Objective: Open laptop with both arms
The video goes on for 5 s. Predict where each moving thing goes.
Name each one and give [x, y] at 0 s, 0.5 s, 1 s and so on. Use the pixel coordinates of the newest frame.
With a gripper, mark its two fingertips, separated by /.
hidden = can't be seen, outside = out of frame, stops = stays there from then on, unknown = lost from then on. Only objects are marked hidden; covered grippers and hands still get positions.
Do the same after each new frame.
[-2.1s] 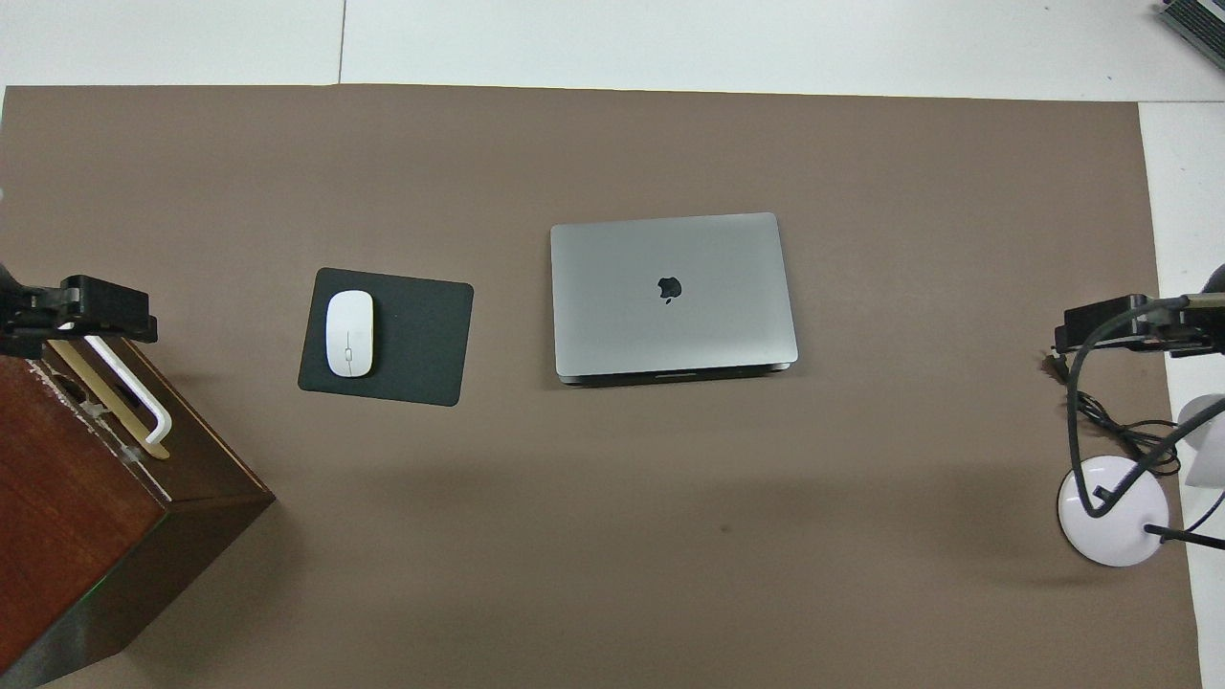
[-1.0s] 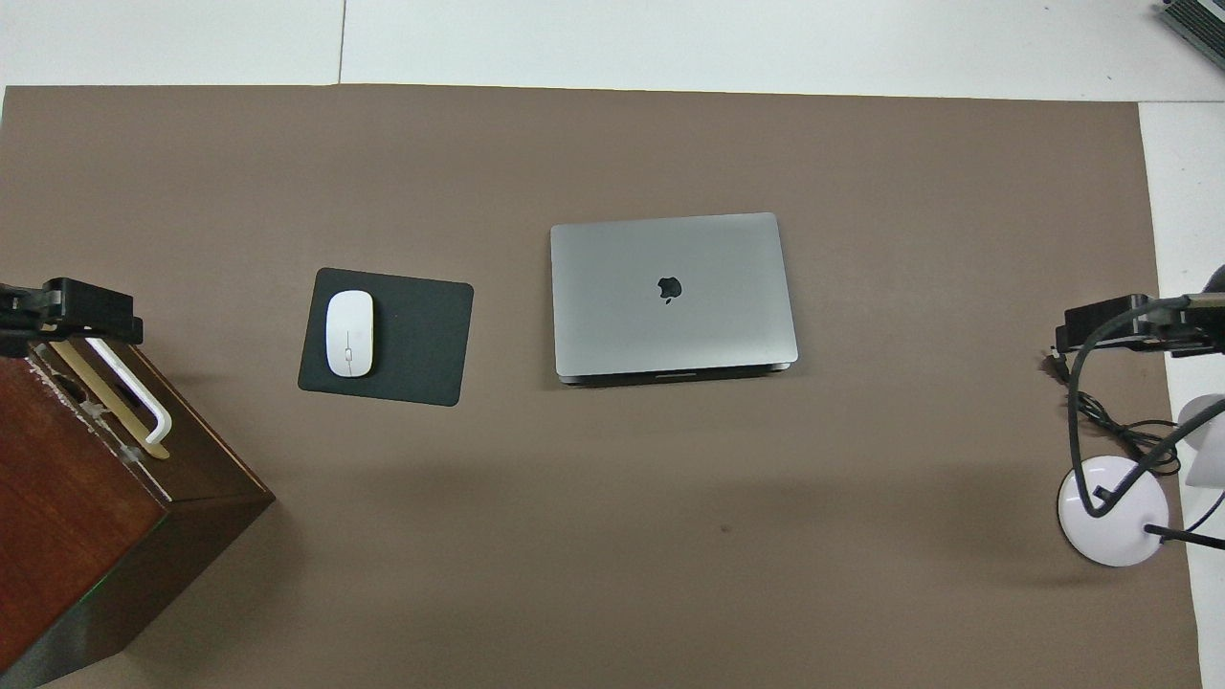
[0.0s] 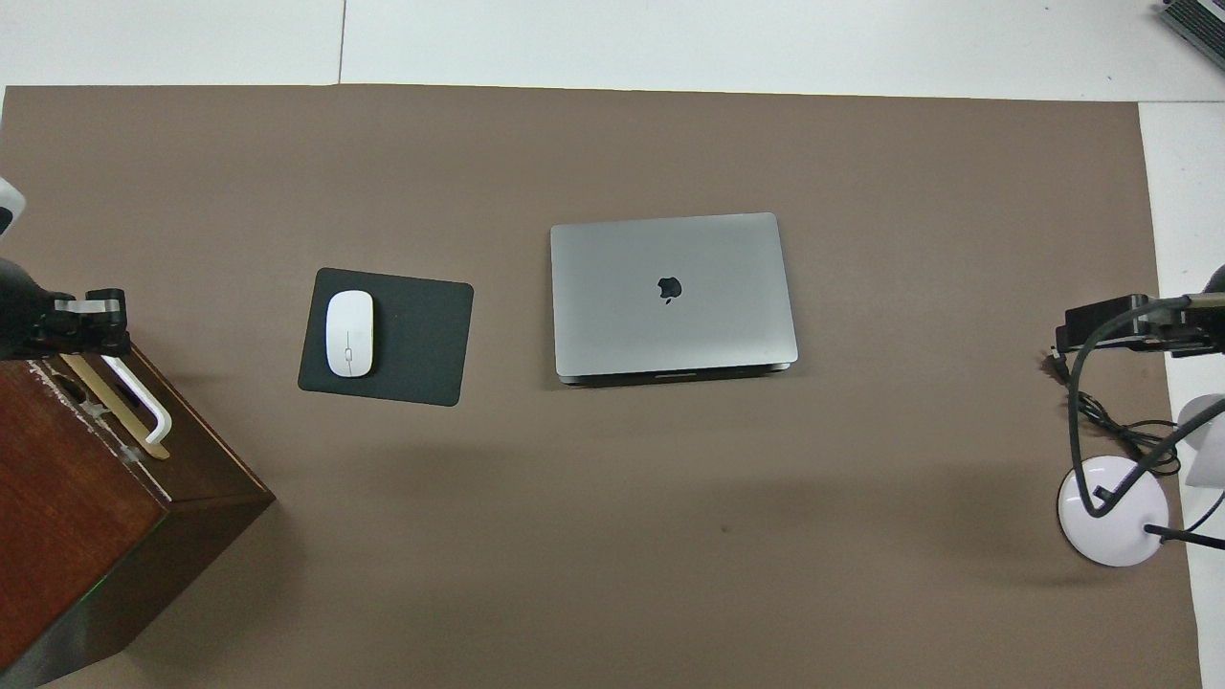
robot's left gripper: [119, 343]/[117, 343] [183, 343]/[183, 344] [239, 327]/[239, 328] [272, 332]/[272, 333] [337, 377]/[338, 377] [380, 371]/[380, 371] [444, 370]/[445, 370] [493, 378]/[494, 378] [524, 379]/[525, 379] [548, 370]/[548, 371] [557, 369]/[557, 370]
robot's right gripper: [1175, 345]/[1066, 341] [1175, 345]/[1066, 341] [1173, 345]/[1064, 341] [1152, 335]/[1044, 337] [1136, 322]/[1034, 350] [1059, 287]/[975, 352] [994, 245]/[932, 335] [928, 228]/[883, 326] [882, 225]/[852, 322] [838, 240]/[812, 333] [795, 252]/[772, 340]

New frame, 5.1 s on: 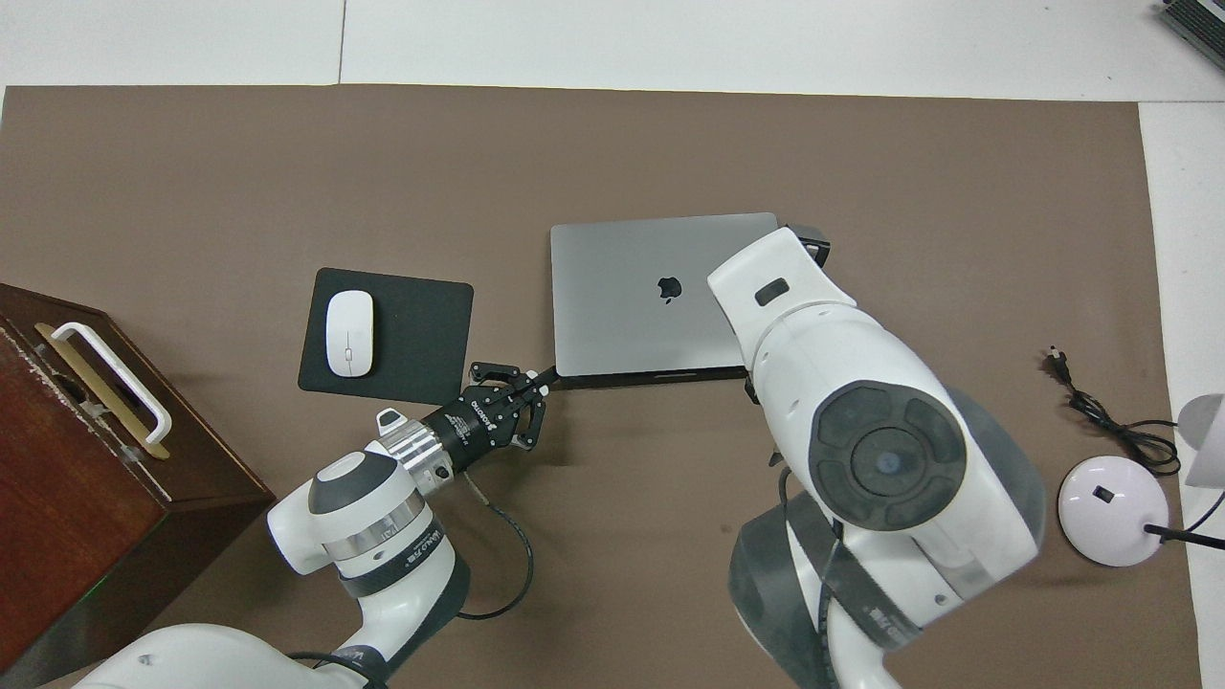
robot's right gripper: [785, 254]/[763, 341] [740, 264]/[722, 344] [715, 266]/[700, 342] [699, 269]/[686, 340] [679, 288]/[668, 355] [669, 301]/[662, 366] [656, 314]/[650, 379] [654, 316]/[648, 381] [654, 317]/[648, 381] [663, 305]/[658, 369] [664, 299]/[660, 363]

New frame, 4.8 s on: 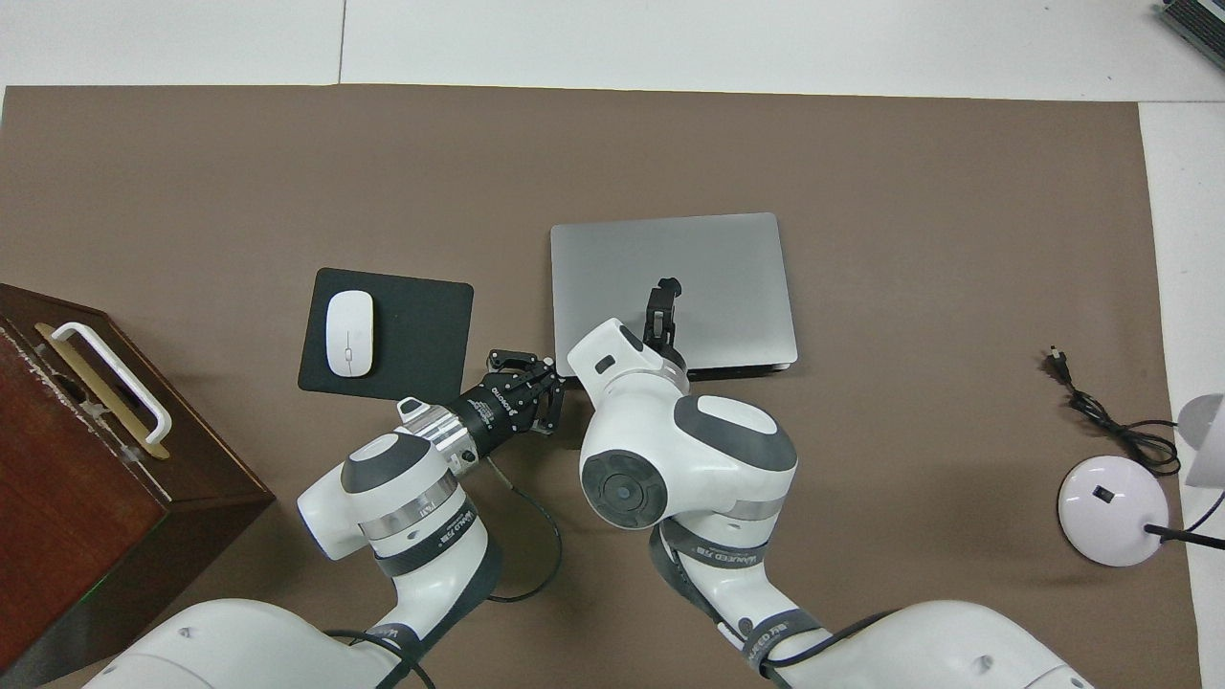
robot's right gripper: [665, 301]/[660, 364] [668, 288]/[662, 353] [678, 270]/[669, 336] [681, 259]/[670, 326] [683, 249]/[671, 317] [684, 235]/[671, 304] [685, 218]/[670, 289] [690, 202]/[673, 274] [692, 187]/[673, 260] [691, 173]/[674, 247] [701, 142]/[684, 218]

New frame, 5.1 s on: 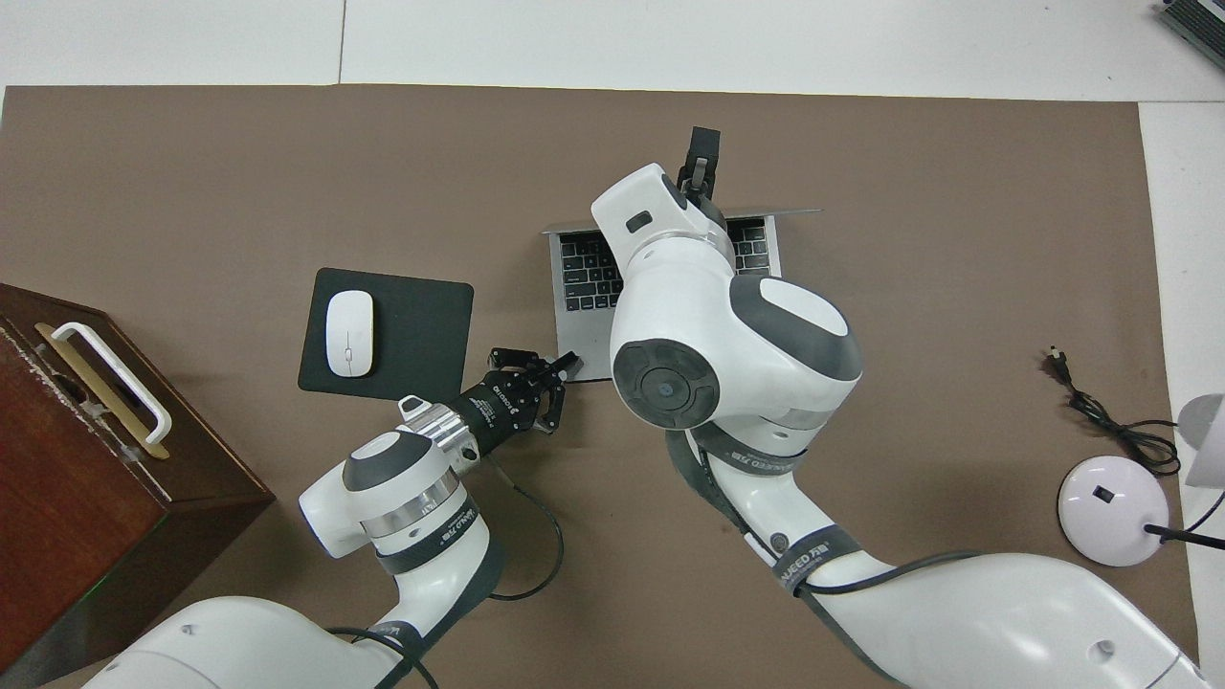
silver laptop: [672, 293] [672, 291] [672, 285] [672, 277] [672, 267] stops
robot's left gripper: [573, 353]/[573, 353] [573, 353]/[573, 353] [573, 353]/[573, 353] [573, 353]/[573, 353] [573, 353]/[573, 353] [573, 353]/[573, 353] [573, 353]/[573, 353] [573, 353]/[573, 353] [572, 353]/[573, 353] [568, 350]/[569, 350] [546, 321]/[546, 322]
robot's right gripper: [700, 141]/[684, 217] [697, 137]/[681, 212] [696, 122]/[681, 199] [695, 107]/[681, 185] [695, 89]/[681, 168] [695, 77]/[683, 156] [699, 73]/[688, 153] [728, 79]/[707, 160] [736, 95]/[705, 179] [758, 124]/[711, 205] [852, 134]/[781, 209]

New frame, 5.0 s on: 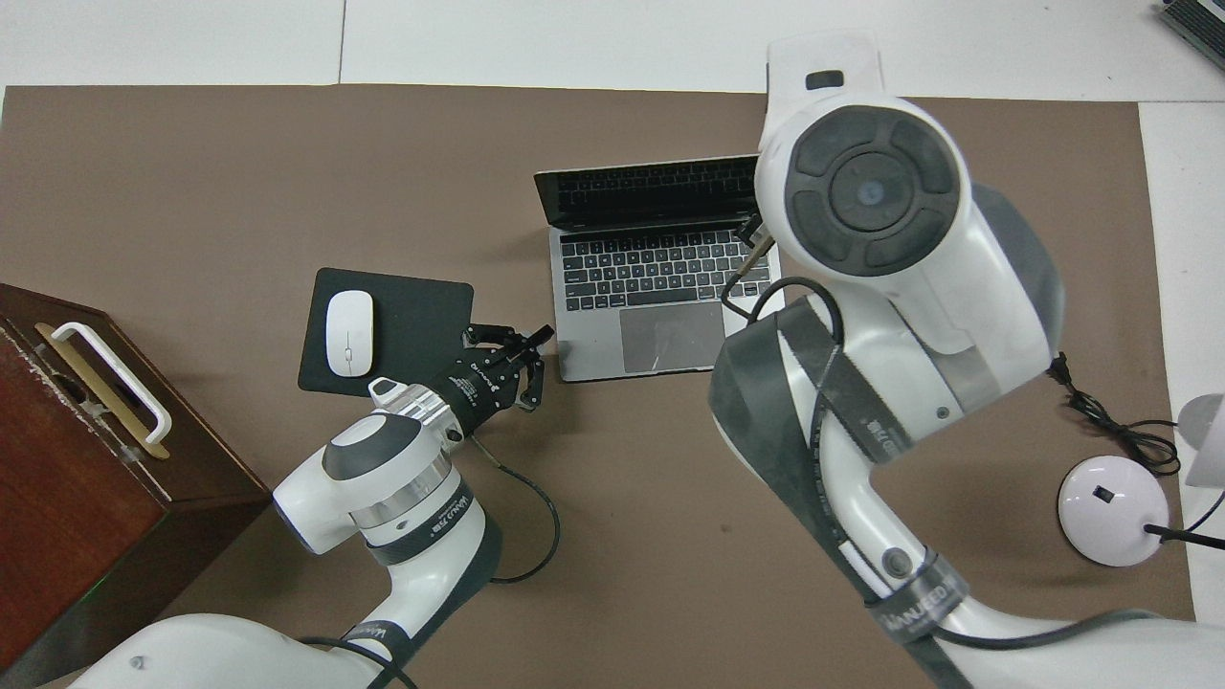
robot's left gripper: [545, 320]/[546, 321] [526, 284]/[527, 285] [478, 236]/[478, 237] [423, 206]/[423, 206] [358, 153]/[358, 153] [292, 144]/[292, 145] [223, 140]/[223, 140] [152, 189]/[151, 189] [93, 283]/[93, 283] [23, 340]/[22, 341] [25, 367]/[24, 367]
robot's right gripper: [854, 135]/[783, 209] [933, 148]/[847, 213] [985, 156]/[890, 212] [1031, 178]/[928, 219] [1047, 205]/[940, 225] [1081, 220]/[975, 227] [1101, 230]/[993, 233] [1110, 234]/[999, 236] stops

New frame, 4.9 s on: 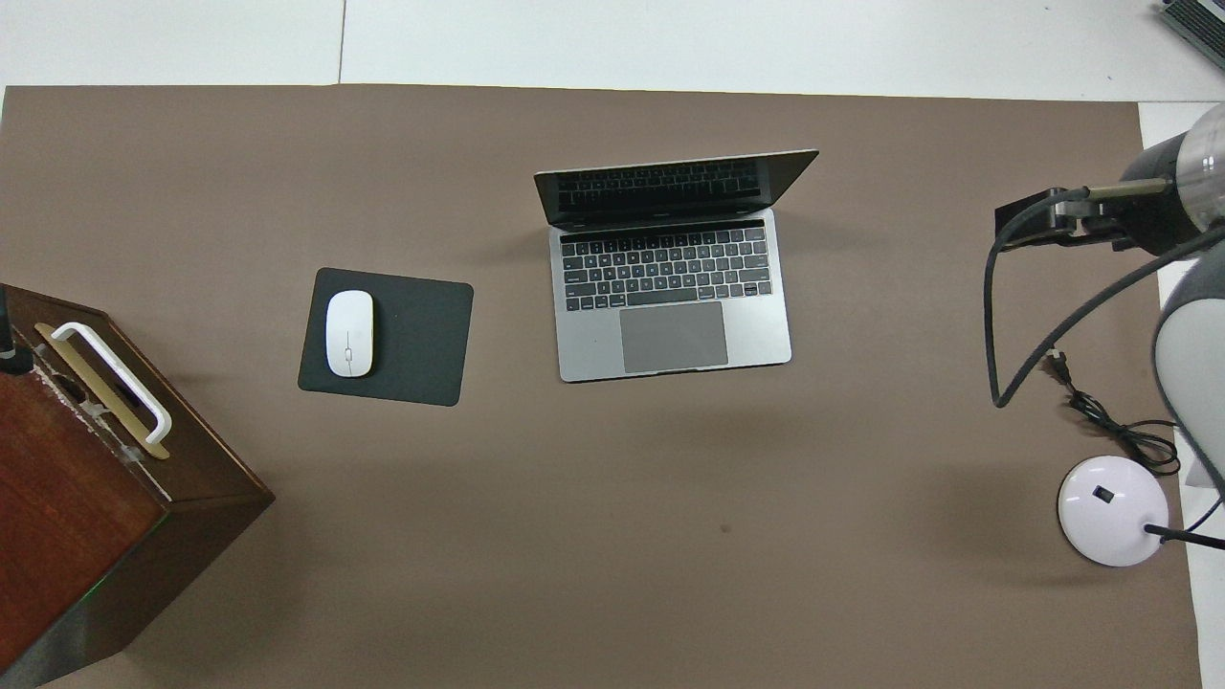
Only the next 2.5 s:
robot's left gripper: [18, 360]/[17, 360] [37, 355]/[5, 367] [102, 315]/[2, 345] [148, 314]/[46, 337] [160, 305]/[57, 326] [150, 306]/[47, 317]
robot's right gripper: [1116, 237]/[1005, 239] [1119, 238]/[1008, 240] [1116, 244]/[1004, 246] [1121, 259]/[1008, 261] [1112, 272]/[1002, 272] [1115, 279]/[1004, 279]

